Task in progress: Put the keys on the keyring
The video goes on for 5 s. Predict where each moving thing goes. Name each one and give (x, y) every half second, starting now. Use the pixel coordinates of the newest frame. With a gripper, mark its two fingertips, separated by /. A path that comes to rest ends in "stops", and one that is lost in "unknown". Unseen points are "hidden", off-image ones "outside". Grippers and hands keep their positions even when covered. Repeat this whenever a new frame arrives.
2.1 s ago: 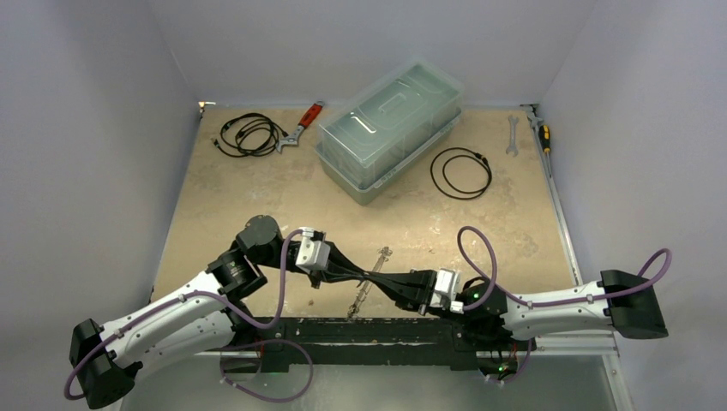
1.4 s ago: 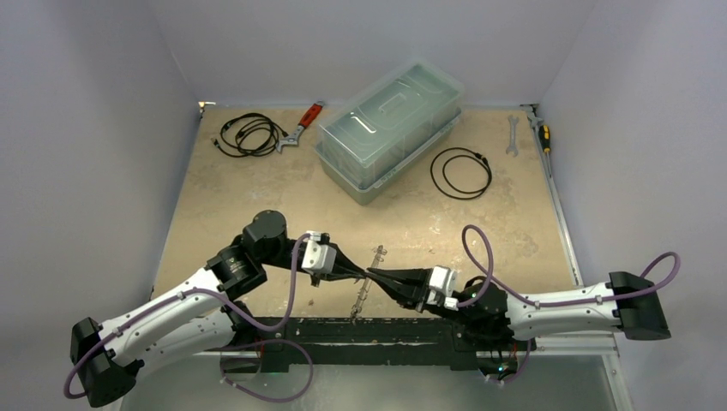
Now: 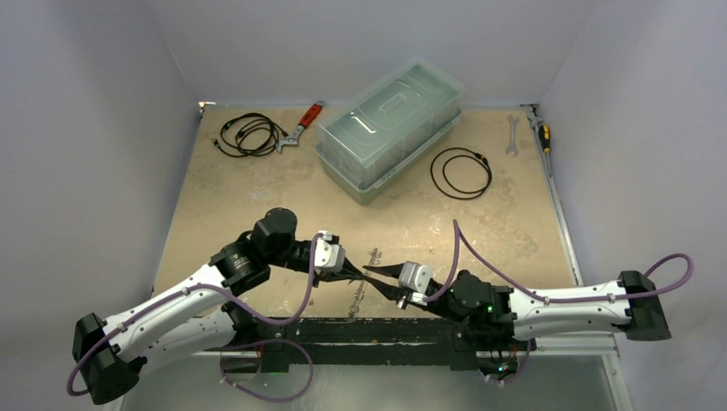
robot's left gripper: (363, 275)/(363, 277) (363, 275)/(363, 277) (363, 275)/(363, 277) (364, 274)/(363, 276) (363, 257)/(361, 276) (364, 260)/(362, 274) (365, 263)/(363, 275) stops
robot's right gripper: (360, 274)/(362, 267) (361, 274)/(364, 268) (362, 274)/(364, 267) (362, 271)/(362, 271) (370, 270)/(370, 270) (380, 265)/(380, 265) (374, 270)/(374, 270) (370, 271)/(370, 271) stops

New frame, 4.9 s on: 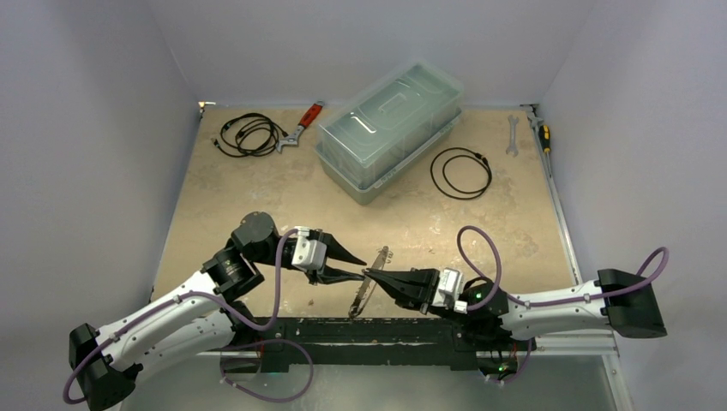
large metal keyring plate: (369, 283) (369, 282) (366, 280) (362, 280) (358, 281) (357, 282) (356, 284) stops
robot's left gripper: (367, 265)/(365, 276) (366, 271)/(366, 273) (365, 270)/(364, 272) (363, 268)/(363, 269) (356, 269)/(356, 271) (356, 273)/(356, 275) stops
robot's right gripper: (367, 271)/(367, 271) (364, 271)/(364, 271) (370, 269)/(377, 252) (351, 280)/(357, 260) (355, 279)/(359, 265) (357, 274)/(361, 261) (357, 269)/(358, 266) (357, 269)/(357, 269) (359, 276)/(362, 265) (355, 283)/(357, 275) (356, 279)/(356, 279)

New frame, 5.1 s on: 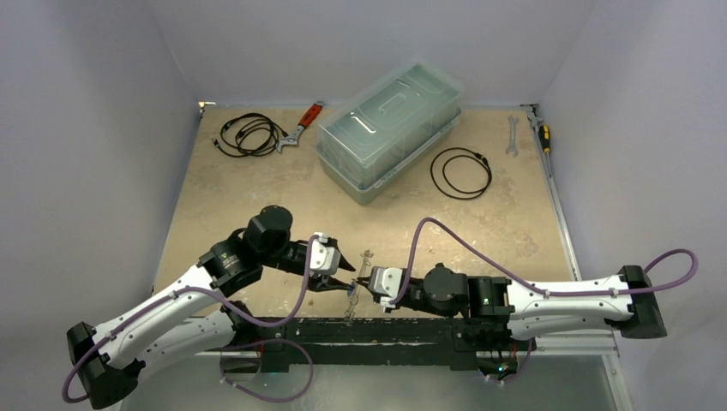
large metal keyring plate: (358, 287) (363, 284) (363, 283) (364, 281) (366, 281) stops
key with blue tag: (352, 287) (358, 283) (357, 280) (356, 279) hidden hidden hidden hidden hidden (362, 272) (363, 271)
robot's left gripper: (356, 272)/(353, 287) (357, 263)/(353, 284) (362, 269)/(360, 281) (362, 267)/(359, 286) (362, 266)/(360, 279) (362, 265)/(360, 281) (361, 272)/(361, 274) stops

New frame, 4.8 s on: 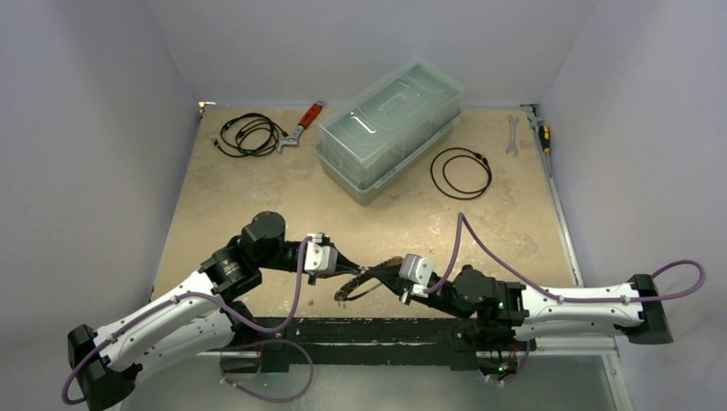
large metal keyring plate: (368, 279) (370, 276) (371, 271) (365, 260) (358, 255) (359, 256) (367, 248) (371, 225) (367, 210) (364, 208) (361, 208)
key with blue tag: (362, 272) (365, 269) (367, 265) hidden hidden hidden hidden hidden (359, 216) (356, 216) (353, 217)
robot's left gripper: (360, 267)/(360, 269) (354, 238)/(355, 276) (343, 225)/(358, 261) (331, 218)/(354, 242) (358, 240)/(368, 263) (366, 254)/(367, 257) (366, 248)/(367, 250) (360, 228)/(361, 229) (352, 211)/(352, 212) (347, 210)/(346, 211) (345, 212)/(345, 213)
robot's right gripper: (366, 269)/(366, 269) (367, 266)/(367, 266) (371, 257)/(371, 257) (367, 247)/(367, 247) (368, 246)/(368, 246) (369, 246)/(369, 246) (358, 254)/(378, 234) (395, 229)/(423, 214) (384, 242)/(400, 221) (385, 236)/(395, 218) (380, 228)/(384, 218)

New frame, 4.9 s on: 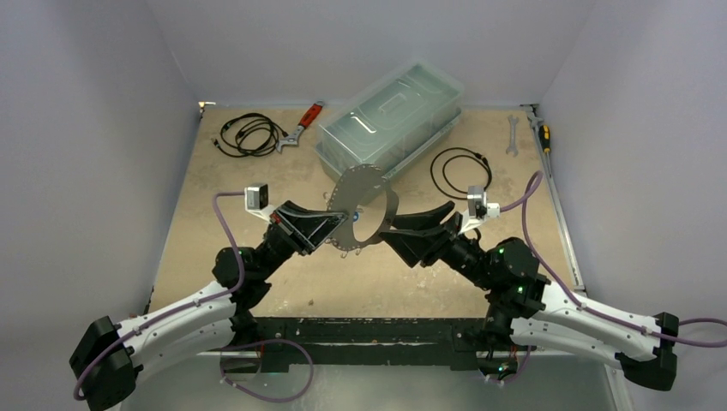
large metal keyring plate: (361, 208) (358, 210) (357, 213) (363, 228) (365, 243) (372, 257) (383, 258) (385, 262) (364, 264) (338, 270) (328, 277)
key with blue tag: (353, 217) (350, 219) (346, 223) (341, 246) (360, 263) (376, 276) (388, 277) (391, 280) (366, 286) (340, 293) (327, 300)
robot's left gripper: (346, 212)/(346, 213) (342, 214)/(341, 215) (339, 216)/(338, 217) (313, 211)/(319, 207) (270, 211)/(301, 207) (294, 213)/(322, 229) (308, 226)/(331, 241) (305, 225)/(328, 240) (287, 214)/(319, 231) (277, 210)/(311, 225) (273, 209)/(308, 223)
robot's right gripper: (379, 231)/(385, 218) (373, 224)/(376, 218) (369, 220)/(369, 220) (373, 210)/(373, 210) (362, 231)/(362, 231) (359, 247)/(359, 247) (380, 246)/(380, 246) (376, 252)/(376, 252) (360, 255)/(360, 255) (335, 260)/(335, 260) (315, 267)/(315, 267)

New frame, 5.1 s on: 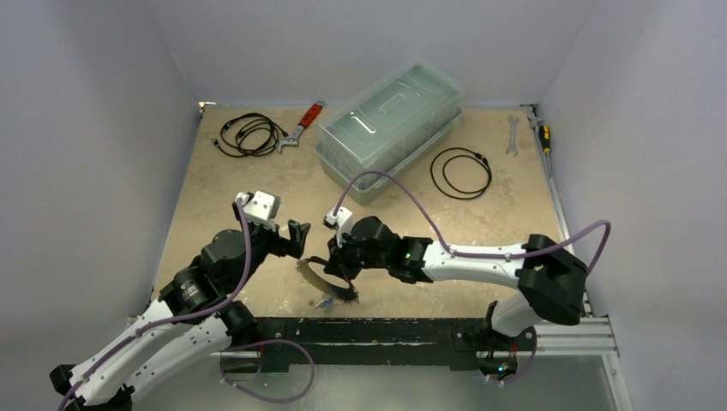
large metal keyring plate: (327, 279) (335, 276) (342, 272) (350, 268) (350, 268) (351, 267) (358, 263) (367, 259) (373, 255) stops
key with blue tag: (325, 302) (328, 299) (331, 296) (334, 293) (334, 293) (334, 293) (342, 290) (353, 285) (361, 283) stops
robot's left gripper: (273, 209)/(308, 223) (274, 210)/(309, 223) (274, 210)/(310, 224) (274, 210)/(309, 223) (273, 209)/(308, 222) (273, 209)/(308, 222) (273, 209)/(308, 222) (273, 209)/(308, 222) (269, 209)/(307, 219) (270, 210)/(308, 215) (262, 207)/(300, 210)
robot's right gripper: (324, 268)/(324, 268) (335, 261)/(335, 261) (344, 251)/(344, 251) (354, 254)/(369, 242) (351, 257)/(372, 243) (343, 279)/(362, 267) (350, 271)/(371, 257) (363, 252)/(386, 241) (360, 239)/(383, 226) (372, 236)/(395, 223) (394, 225)/(419, 215)

